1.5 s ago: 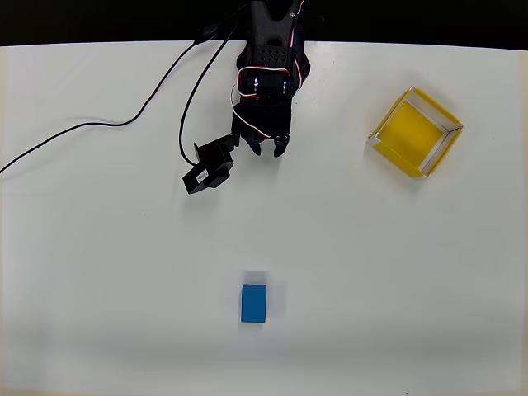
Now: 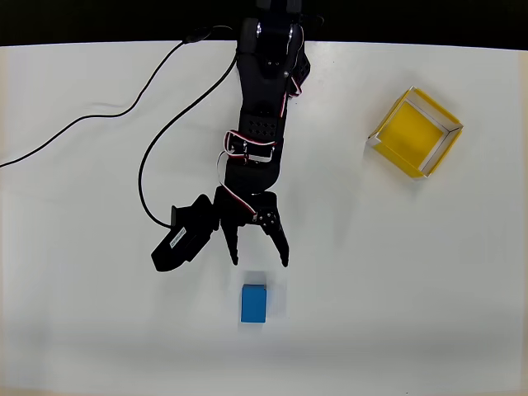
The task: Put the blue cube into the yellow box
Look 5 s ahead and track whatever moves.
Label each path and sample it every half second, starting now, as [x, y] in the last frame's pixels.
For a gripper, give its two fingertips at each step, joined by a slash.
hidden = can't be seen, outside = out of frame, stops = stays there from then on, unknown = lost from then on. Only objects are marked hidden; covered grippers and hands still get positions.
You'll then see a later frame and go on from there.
blue cube: [254, 303] [254, 303] [254, 303] [254, 303] [273, 304] [296, 305] [354, 272] [425, 200] [434, 144] [428, 138] [412, 124]
gripper: [238, 264]/[279, 270] [221, 299]/[266, 307] [222, 305]/[266, 314] [233, 310]/[274, 317] [242, 310]/[263, 313] [244, 315]/[265, 319] [355, 292]/[379, 283] [432, 203]/[450, 186] [426, 156]/[443, 140] [419, 145]/[437, 132] [406, 143]/[429, 119]

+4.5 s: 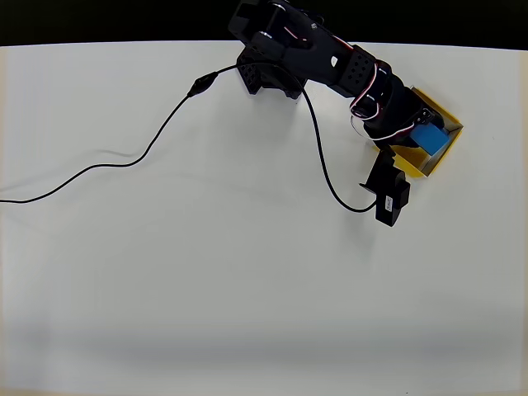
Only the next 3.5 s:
blue cube: [428, 138] [412, 124] hidden [409, 119] stops
gripper: [419, 145]/[437, 132] [406, 143]/[429, 119] [428, 166]/[455, 138] [364, 233]/[372, 230] [286, 216]/[292, 215] [265, 175]/[270, 176] [263, 153]/[269, 154] [263, 153]/[269, 154]

